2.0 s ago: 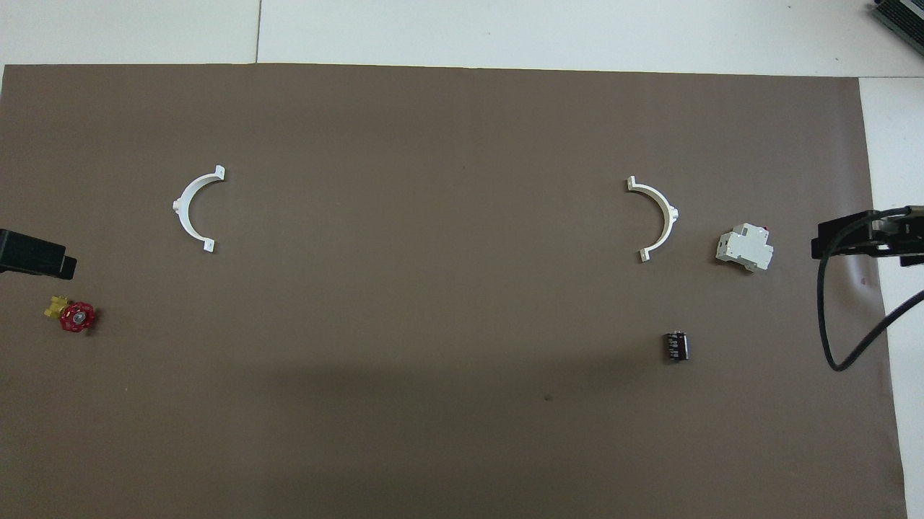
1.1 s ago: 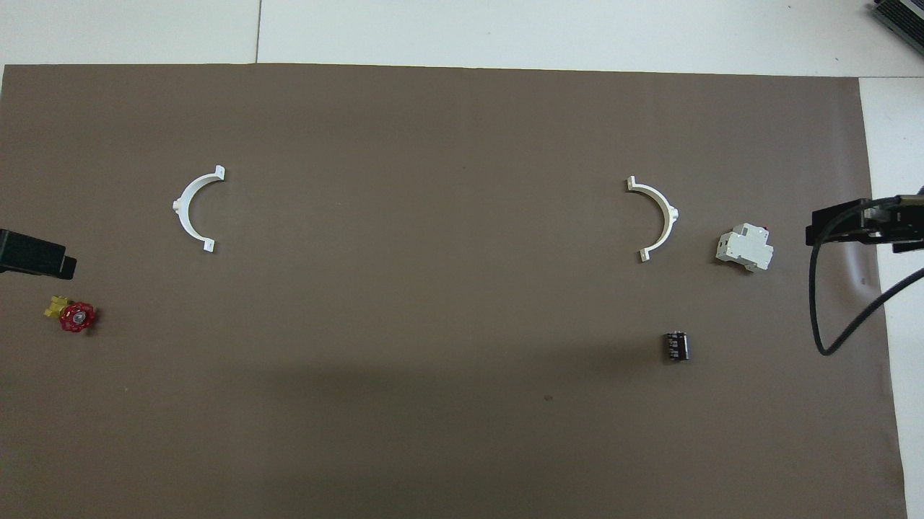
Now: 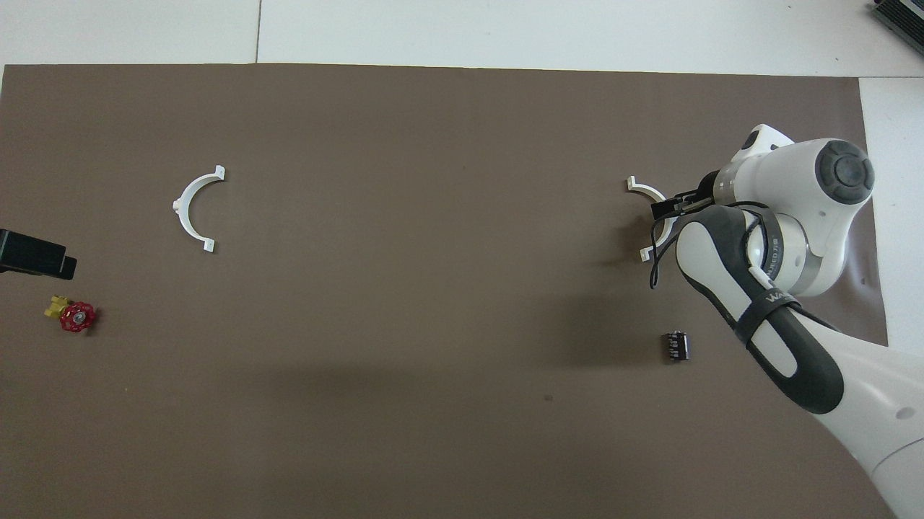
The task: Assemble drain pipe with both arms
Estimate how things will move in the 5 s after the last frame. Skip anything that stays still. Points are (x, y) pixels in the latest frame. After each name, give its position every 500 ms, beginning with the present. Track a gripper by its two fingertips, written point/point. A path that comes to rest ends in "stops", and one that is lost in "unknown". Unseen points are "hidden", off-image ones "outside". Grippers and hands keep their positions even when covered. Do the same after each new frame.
white half-ring pipe clamp: (654, 218) (654, 218) (654, 218) (638, 210) (555, 214) (503, 233) (484, 246) (477, 256) stops
robot's left gripper: (62, 267)/outside (62, 267)/outside (62, 267)/outside (62, 267)/outside (62, 267)/outside (62, 267)/outside (62, 267)/outside (63, 261)/outside (78, 241)/outside (122, 223)/(55, 222) (171, 201)/(115, 199)
robot's right gripper: (703, 196)/(657, 210) (680, 200)/(649, 212) (670, 204)/(661, 208) (657, 194)/(648, 198) (574, 202)/(564, 205) (507, 227)/(497, 230) (499, 234)/(489, 238) (493, 244)/(484, 248) (493, 245)/(484, 249) (495, 245)/(483, 249) (509, 234)/(466, 250)

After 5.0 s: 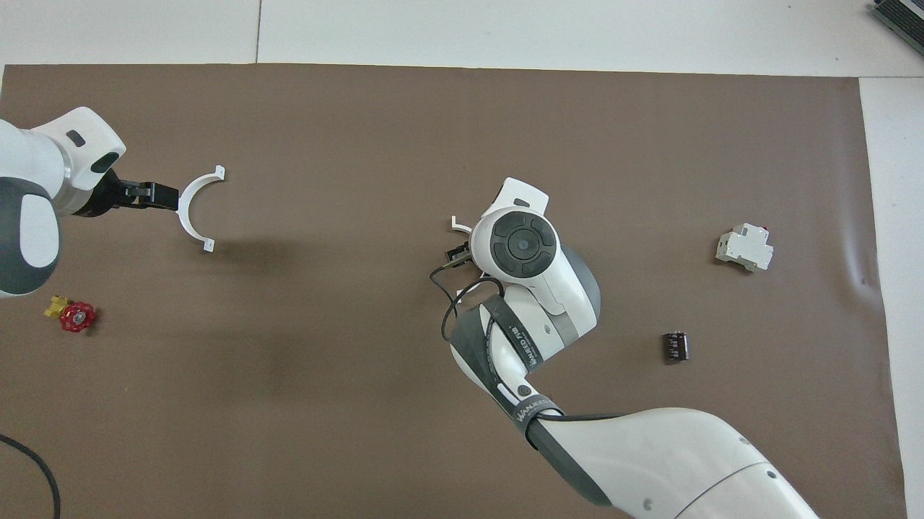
white half-ring pipe clamp: (198, 208) (198, 208) (198, 208) (198, 207) (202, 200) (227, 195) (298, 195) (374, 221) (408, 239) (428, 251) (433, 257)
robot's left gripper: (170, 201)/(114, 199) (200, 196)/(151, 195) (201, 198)/(154, 197) (197, 197)/(156, 197) (186, 197)/(175, 197) (211, 186)/(200, 185) (286, 186)/(276, 183) (369, 211)/(359, 207) (407, 237)/(397, 234) (415, 245)/(404, 243) (420, 250)/(410, 248)
robot's right gripper: (509, 235)/(466, 251) (580, 190)/(524, 196) (709, 188)/(645, 182) (844, 253)/(765, 242) (881, 258)/(803, 252) stops

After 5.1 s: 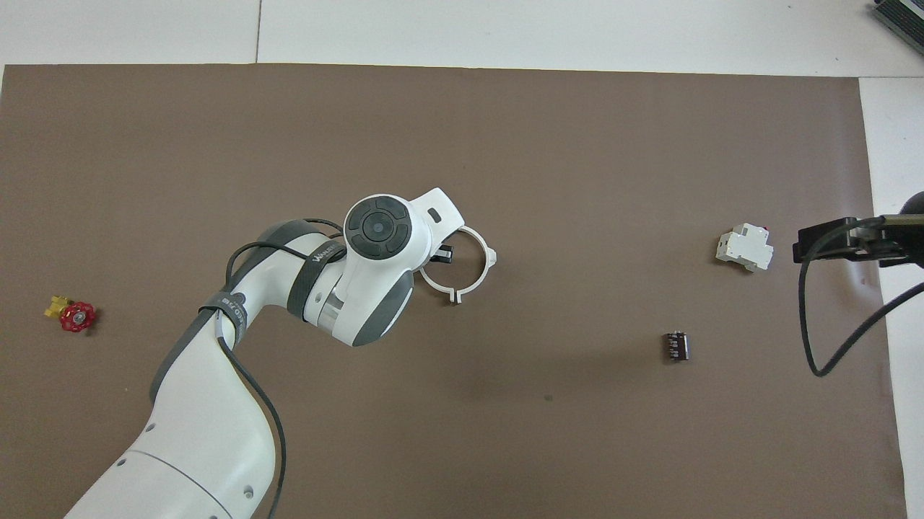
robot's left gripper: (422, 252)/(412, 250) (423, 252)/(413, 251) (424, 252)/(413, 250) (424, 252)/(413, 250) (424, 252)/(413, 251) (424, 252)/(413, 251) (424, 252)/(413, 251) (431, 252)/(407, 249) (442, 253)/(395, 247) (414, 238)/(361, 235) (291, 227)/(232, 219)

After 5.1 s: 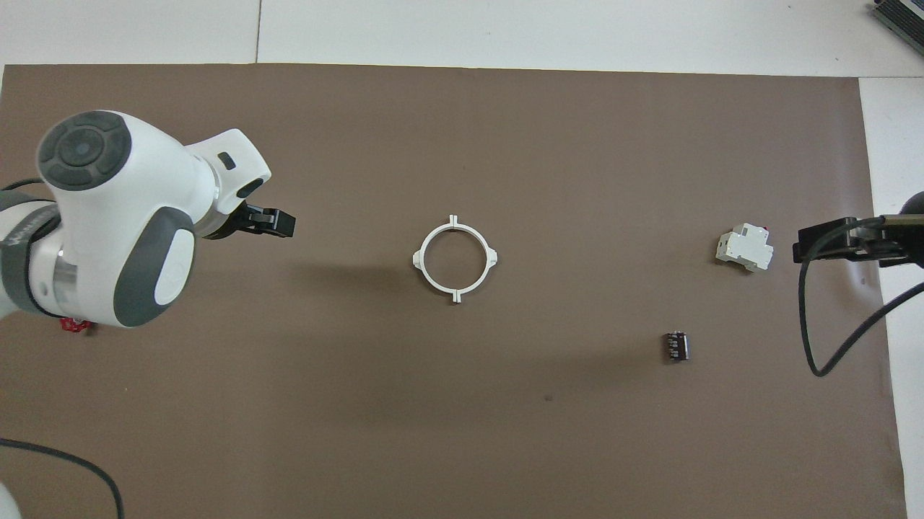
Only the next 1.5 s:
robot's left gripper: (278, 228)/(219, 220) (177, 222)/(110, 214) (97, 202)/(14, 194) (79, 227)/outside

